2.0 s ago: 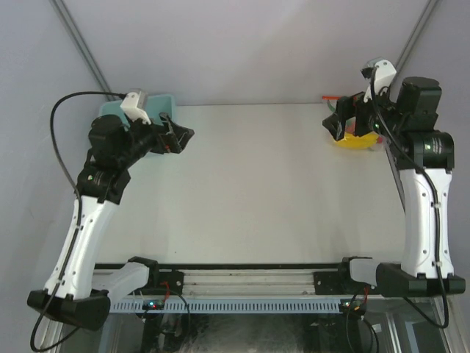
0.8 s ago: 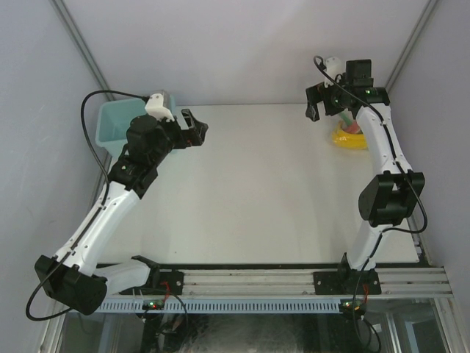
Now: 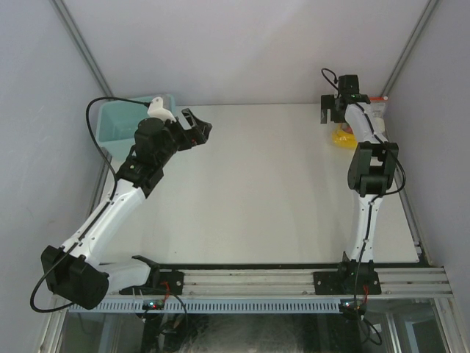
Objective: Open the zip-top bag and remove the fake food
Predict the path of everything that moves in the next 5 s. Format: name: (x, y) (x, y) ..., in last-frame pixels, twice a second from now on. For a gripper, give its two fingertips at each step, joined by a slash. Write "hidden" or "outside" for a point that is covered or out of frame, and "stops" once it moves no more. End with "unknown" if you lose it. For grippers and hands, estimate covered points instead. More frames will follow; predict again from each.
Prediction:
clear zip-top bag of fake food: (355, 124) (355, 124) (352, 124) (318, 135) (250, 169) (243, 173) (243, 173) (243, 173) (245, 170) (259, 157) (262, 161)
robot's left gripper: (188, 131)/(210, 125) (189, 132)/(210, 125) (189, 133)/(210, 126) (193, 131)/(213, 125) (197, 147)/(215, 140) (205, 157)/(222, 152) (218, 148)/(230, 145) (230, 153)/(235, 151) (239, 145)/(239, 145) (271, 138)/(271, 138) (272, 149)/(272, 149)
robot's right gripper: (327, 123)/(350, 122) (332, 127)/(342, 126) (331, 127)/(331, 127) (288, 146)/(289, 145) (261, 157)/(266, 149) (267, 159)/(268, 149) (265, 161)/(267, 153) (266, 161)/(267, 153) (279, 154)/(281, 145) (303, 142)/(303, 116) (295, 152)/(293, 134)

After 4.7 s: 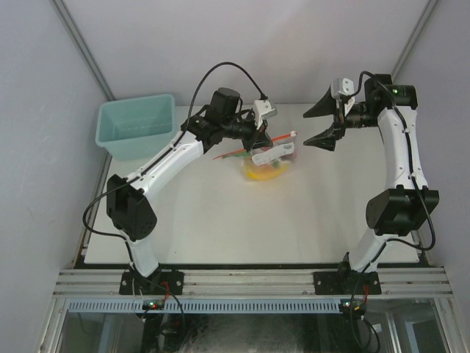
clear zip-top bag of fake food: (263, 157) (262, 165) (262, 169) (262, 170) (262, 170) (263, 170) (263, 171) stops
robot's left gripper: (273, 144)/(273, 144) (273, 149)/(273, 149) (273, 150)/(273, 150) (274, 151)/(274, 151) stops
robot's right gripper: (303, 142)/(303, 116) (294, 152)/(292, 136) (295, 147)/(294, 134) (295, 145)/(294, 134) (294, 141)/(294, 138) (291, 144)/(291, 142) (287, 148)/(286, 145) (282, 148)/(282, 146) (278, 148)/(278, 146) (278, 152)/(277, 143) (296, 147)/(296, 136)

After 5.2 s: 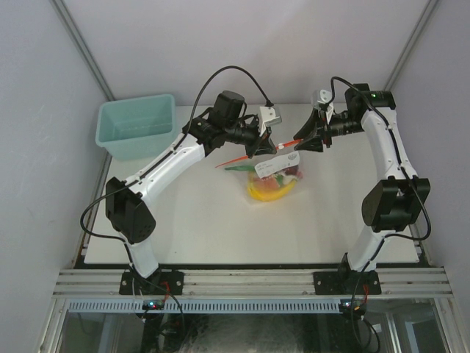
clear zip-top bag of fake food: (267, 171) (267, 169) (278, 160) (291, 144) (268, 155) (272, 154) (264, 152) (264, 162) (264, 165) (264, 169) (270, 176)
robot's left gripper: (277, 152)/(277, 152) (278, 151)/(278, 151) (275, 128)/(279, 134) (252, 111)/(258, 107) (258, 133)/(263, 121) (258, 138)/(264, 126) (263, 132)/(263, 132) (262, 131)/(262, 131) (266, 157)/(266, 157) (265, 155)/(265, 155) (270, 162)/(270, 162)
robot's right gripper: (294, 148)/(293, 139) (288, 147)/(288, 146) (291, 139)/(291, 138) (298, 125)/(298, 124) (281, 126)/(282, 125) (275, 131)/(275, 131) (271, 144)/(271, 143) (292, 147)/(292, 127) (292, 155)/(287, 128) (292, 152)/(289, 127) (286, 153)/(282, 132)

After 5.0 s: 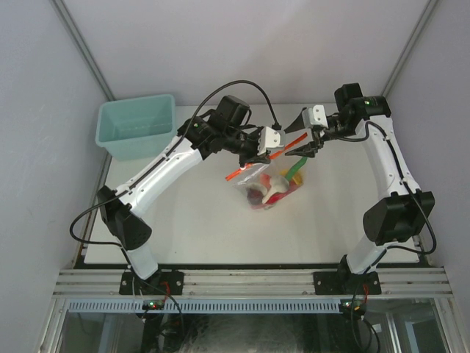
clear zip-top bag of fake food: (270, 176) (267, 175) (265, 175) (267, 178) (269, 178) (269, 178) (270, 179) (272, 183) (274, 187) stops
robot's left gripper: (270, 162)/(270, 162) (268, 160)/(268, 160) (266, 154)/(266, 160) (236, 147)/(243, 165) (232, 153)/(239, 168) (237, 163)/(239, 168) (240, 165)/(240, 165) (249, 163)/(249, 163) (258, 161)/(258, 161) (257, 163)/(257, 163) (257, 165)/(257, 165)
robot's right gripper: (285, 153)/(281, 134) (283, 149)/(282, 146) (282, 151)/(282, 150) (285, 159)/(285, 158) (288, 160)/(287, 159) (288, 160)/(288, 160) (288, 161)/(288, 160) (287, 165)/(284, 150) (263, 170)/(260, 158) (260, 165)/(259, 156) (260, 161)/(259, 152)

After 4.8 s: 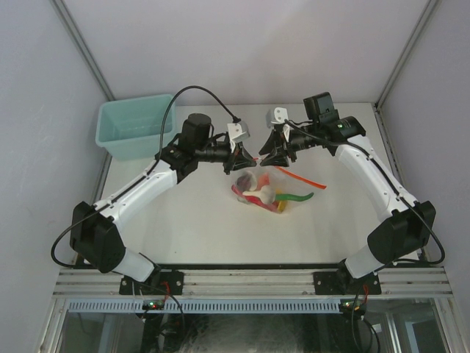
clear zip-top bag of fake food: (275, 186) (275, 187) (276, 186) (276, 185) (277, 183) (280, 182) (282, 182) (284, 182) (287, 187) stops
robot's left gripper: (257, 164)/(257, 164) (257, 165)/(257, 165) (257, 165)/(257, 165) (257, 165)/(257, 165) (259, 163)/(259, 163) (259, 162)/(259, 162) (261, 160)/(261, 160) (262, 160)/(262, 160) (266, 164)/(266, 164) (266, 164)/(266, 164) (269, 162)/(269, 162)
robot's right gripper: (260, 164)/(259, 154) (258, 161)/(258, 153) (258, 164)/(258, 158) (260, 161)/(260, 160) (271, 160)/(271, 159) (283, 162)/(283, 161) (296, 165)/(296, 164) (303, 167)/(303, 166) (314, 174)/(314, 173) (327, 183)/(327, 182) (336, 186)/(336, 185)

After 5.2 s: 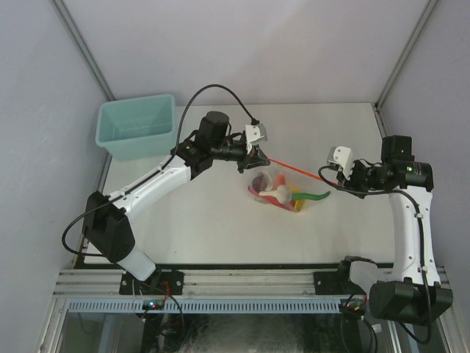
clear zip-top bag of fake food: (292, 187) (301, 178) (292, 193) (295, 193) (297, 192) (297, 192) (295, 191) (287, 188) (274, 190) (270, 192) (269, 190)
robot's left gripper: (269, 162)/(269, 162) (282, 150)/(282, 150) (272, 183)/(272, 183) (271, 185)/(271, 185) (271, 184)/(271, 184) (271, 184)/(271, 184) (267, 183)/(267, 183) (244, 165)/(252, 176) (234, 176)/(241, 178) (243, 182)/(246, 181) (244, 185)/(246, 184)
robot's right gripper: (338, 186)/(339, 185) (350, 174)/(350, 173) (320, 213)/(326, 191) (298, 192)/(306, 177) (295, 192)/(302, 181) (294, 193)/(297, 187) (291, 191)/(291, 190) (280, 185)/(281, 185) (264, 192)/(264, 192) (260, 195)/(260, 195) (259, 193)/(260, 193)

